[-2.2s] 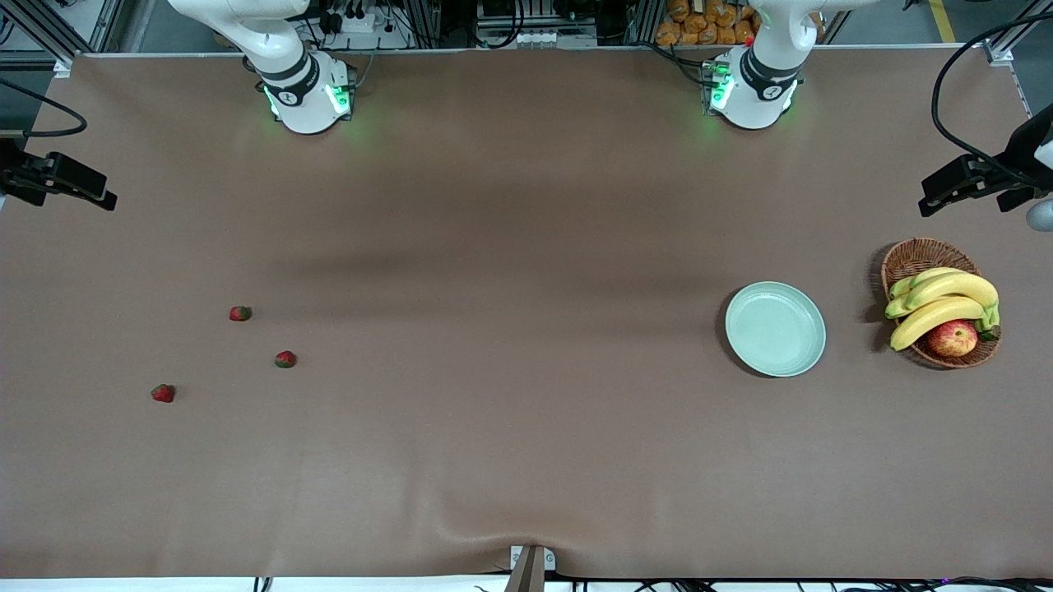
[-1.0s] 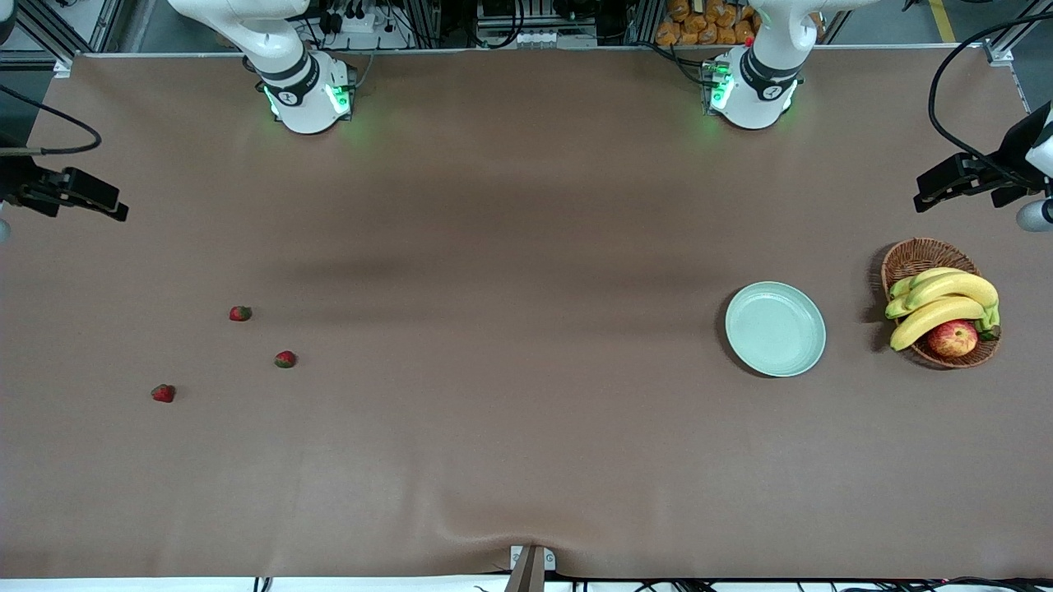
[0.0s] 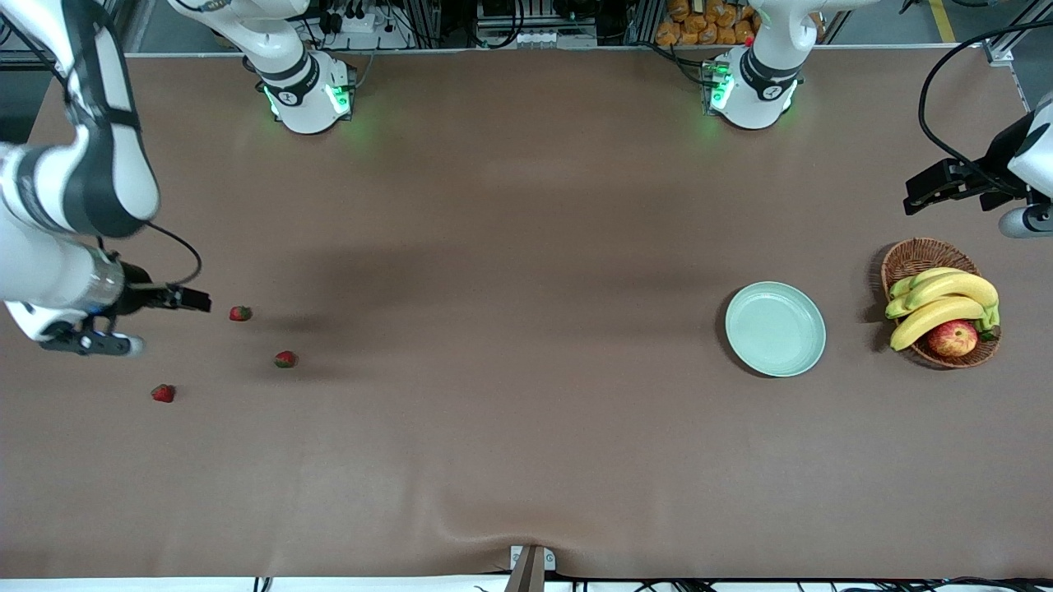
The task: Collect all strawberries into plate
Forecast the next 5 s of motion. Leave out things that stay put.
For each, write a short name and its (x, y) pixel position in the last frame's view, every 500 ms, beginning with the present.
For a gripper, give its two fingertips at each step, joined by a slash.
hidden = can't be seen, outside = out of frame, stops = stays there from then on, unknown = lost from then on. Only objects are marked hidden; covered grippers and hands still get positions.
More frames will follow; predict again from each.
robot's left gripper: (908, 210)/(978, 205) (902, 215)/(971, 210) (900, 216)/(969, 212) (897, 217)/(965, 213) (884, 221)/(951, 219) (880, 223)/(947, 221) (876, 225)/(942, 223) (865, 228)/(930, 227) (859, 231)/(924, 230) (855, 232)/(920, 230) (830, 234)/(894, 230)
robot's right gripper: (155, 301)/(205, 305) (209, 339)/(256, 340) (241, 354)/(284, 356) (254, 355)/(295, 359) (262, 356)/(301, 361) (278, 359)/(292, 361) (277, 362)/(290, 364) (298, 366)/(312, 366) (374, 357)/(389, 354) (446, 342)/(462, 338) (538, 315)/(552, 308)

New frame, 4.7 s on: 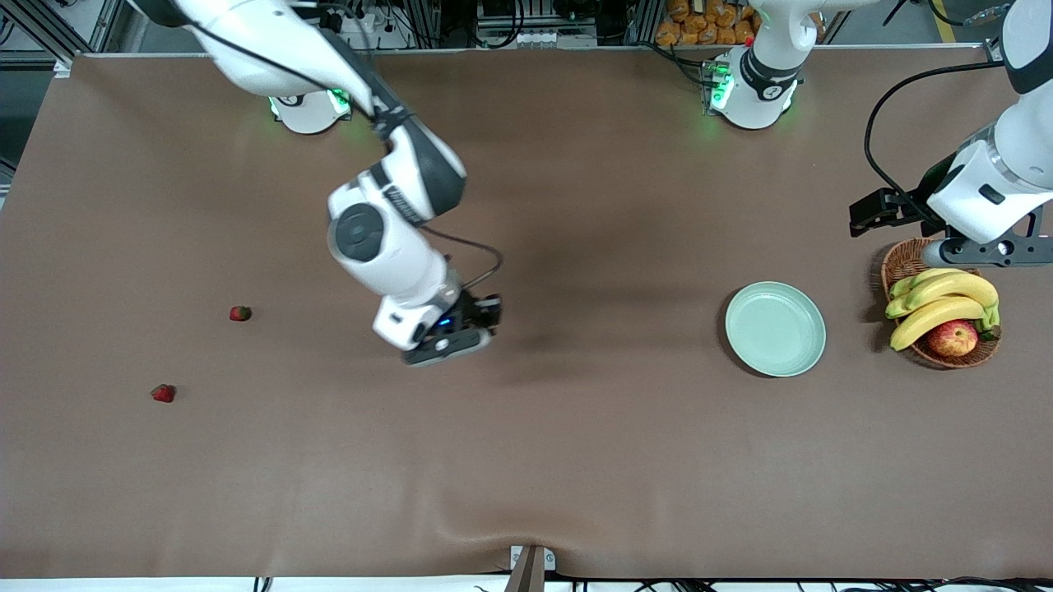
robot's left gripper: (854, 232)/(919, 231) (817, 235)/(881, 230) (793, 245)/(855, 238) (739, 267)/(796, 257) (684, 294)/(736, 280) (585, 302)/(631, 286) (542, 316)/(583, 301) (537, 320)/(575, 306) (544, 319)/(572, 308) (550, 321)/(575, 312) (555, 320)/(568, 315)
robot's right gripper: (475, 336)/(491, 331) (552, 304)/(566, 298) (565, 308)/(578, 303) (555, 321)/(576, 314) (523, 333)/(567, 322) (413, 345)/(461, 339) (276, 359)/(322, 367) (200, 331)/(244, 338) (217, 316)/(257, 323) (218, 308)/(257, 316) (211, 308)/(249, 317)

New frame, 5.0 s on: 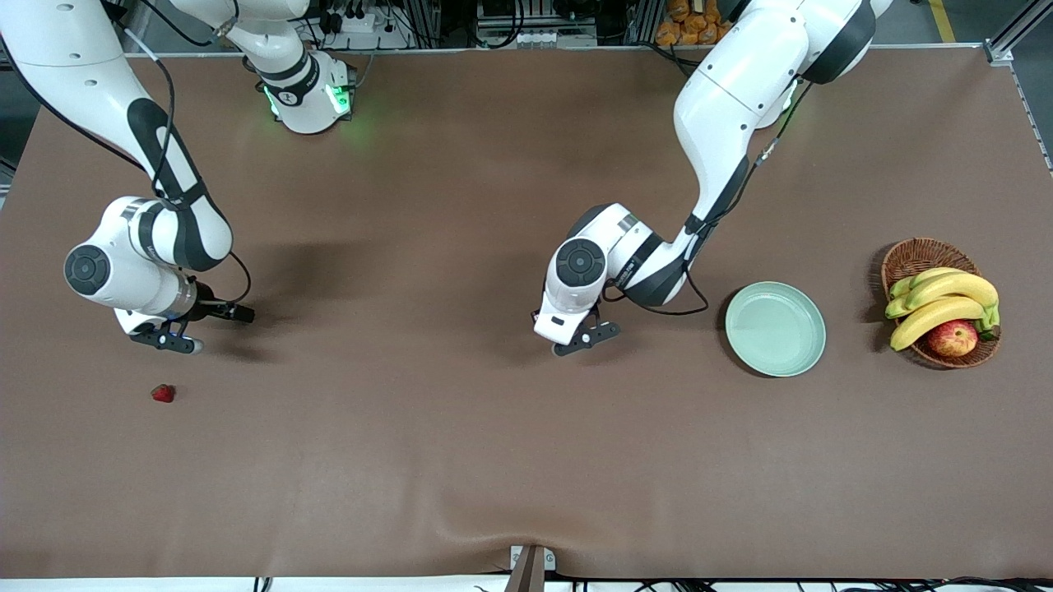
small red strawberry: hidden hidden hidden hidden hidden hidden (308, 322) hidden hidden hidden (551, 327)
robot's left gripper: (555, 321)/(568, 316) (609, 339)/(623, 331) (664, 341)/(679, 333) (708, 343)/(724, 337) (745, 341)/(761, 336) (758, 336)/(773, 332) (748, 328)/(762, 324) (748, 338)/(783, 327) (743, 343)/(789, 331) (731, 345)/(775, 331) (706, 343)/(748, 325)
robot's right gripper: (211, 308)/(249, 317) (219, 309)/(250, 316) (222, 310)/(250, 316) (227, 311)/(248, 315) (231, 311)/(245, 314) (234, 313)/(249, 314) (306, 323)/(323, 319) (396, 326)/(414, 321) (458, 328)/(476, 325) (511, 330)/(528, 329) (544, 327)/(560, 327)

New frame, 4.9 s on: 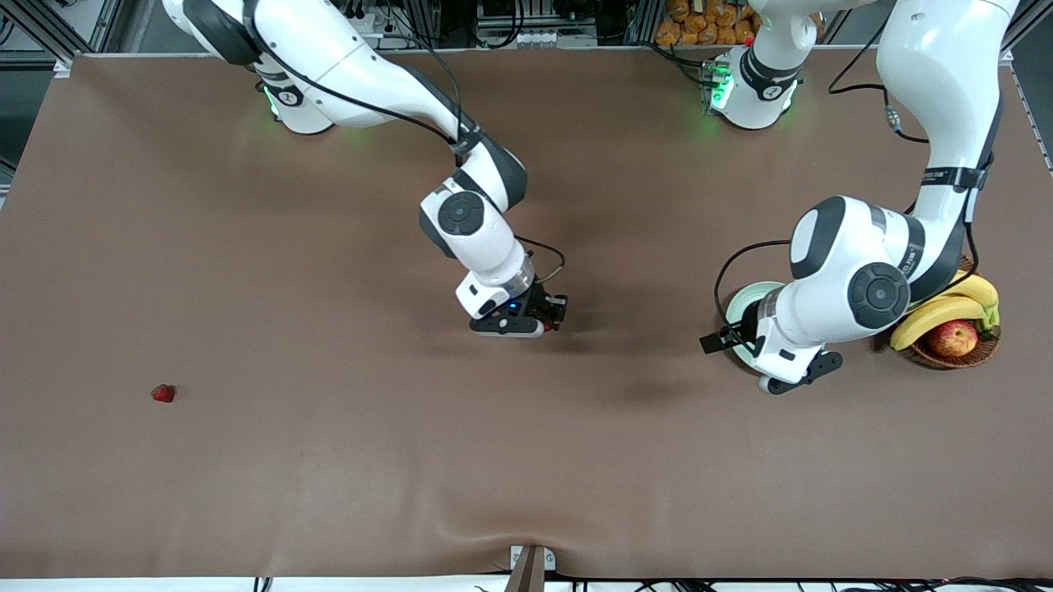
robot's left gripper: (707, 343)/(750, 325) (712, 346)/(753, 326) (685, 340)/(726, 319) (639, 337)/(678, 313) (580, 341)/(615, 314) (546, 348)/(574, 319) (539, 351)/(565, 321) (544, 347)/(560, 328) (547, 343)/(557, 332) (545, 353)/(555, 341) (580, 365)/(590, 351)
robot's right gripper: (539, 327)/(556, 327) (550, 329)/(566, 330) (528, 343)/(571, 345) (452, 355)/(502, 359) (313, 381)/(367, 384) (150, 400)/(204, 395) (102, 396)/(153, 380) (128, 396)/(171, 374) (138, 402)/(179, 377) (144, 400)/(177, 380) (150, 399)/(175, 384)

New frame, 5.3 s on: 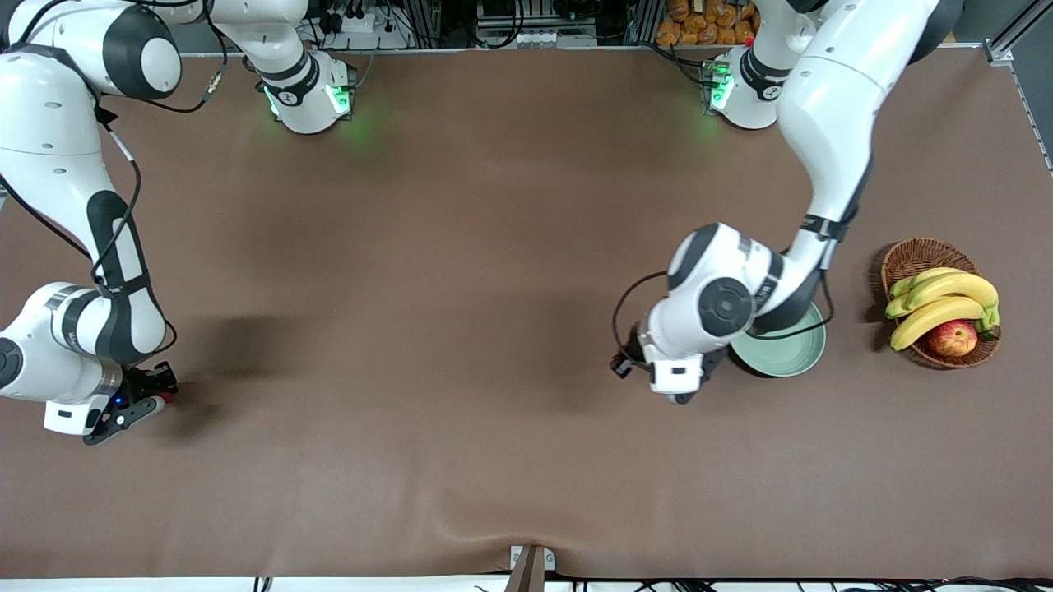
small red strawberry: (166, 396) (210, 398) (254, 400) (295, 400) hidden hidden hidden hidden hidden (571, 296) (571, 296)
robot's left gripper: (616, 360)/(628, 347) (687, 356)/(701, 345) (726, 353)/(741, 344) (744, 349)/(759, 342) (745, 344)/(760, 337) (744, 344)/(759, 337) (748, 345)/(763, 338) (754, 344)/(769, 338) (747, 346)/(775, 333) (718, 352)/(757, 332) (621, 335)/(653, 304)
robot's right gripper: (156, 397)/(171, 388) (162, 405)/(177, 396) (220, 413)/(233, 400) (326, 398)/(337, 382) (449, 351)/(458, 335) (530, 311)/(536, 296) (551, 313)/(558, 299) (565, 303)/(573, 290) (551, 326)/(573, 294) (484, 344)/(518, 309) (359, 353)/(409, 324)

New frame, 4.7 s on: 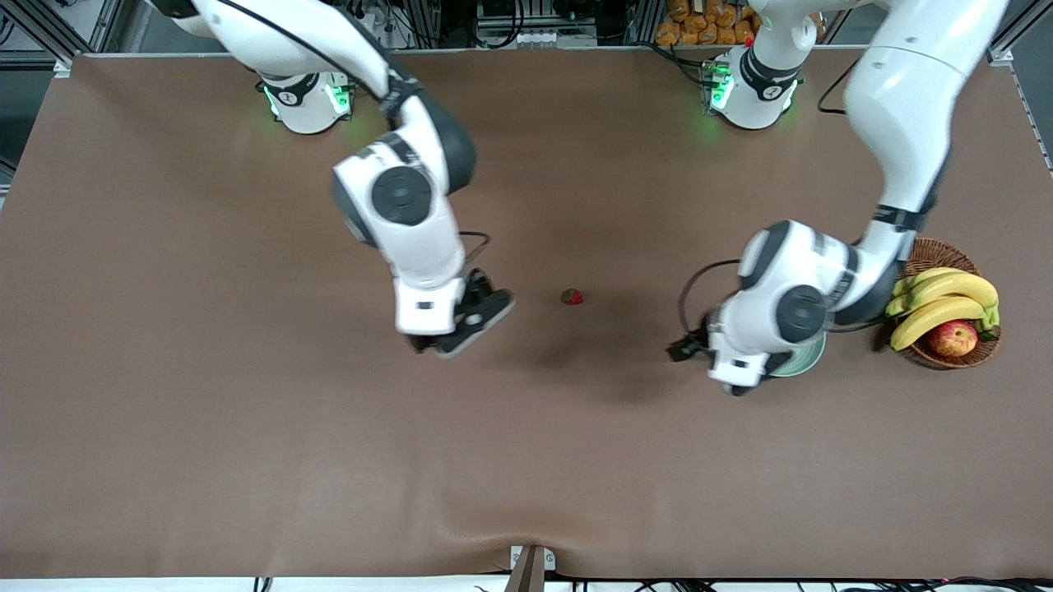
robot's left gripper: (677, 348)/(714, 323) (582, 324)/(608, 288) (563, 309)/(582, 271) (568, 317)/(584, 279) (567, 314)/(580, 283) (565, 310)/(576, 284) (576, 320)/(582, 307) (669, 350)/(677, 338) (739, 351)/(750, 340) (773, 348)/(785, 339) (767, 350)/(788, 334)
robot's right gripper: (438, 347)/(479, 314) (288, 344)/(345, 319) (167, 291)/(232, 277) (97, 249)/(166, 243) (63, 233)/(132, 230) (42, 230)/(111, 229) (35, 227)/(99, 228) (44, 227)/(107, 226) (39, 228)/(103, 227) (29, 224)/(96, 225) (40, 211)/(107, 212)

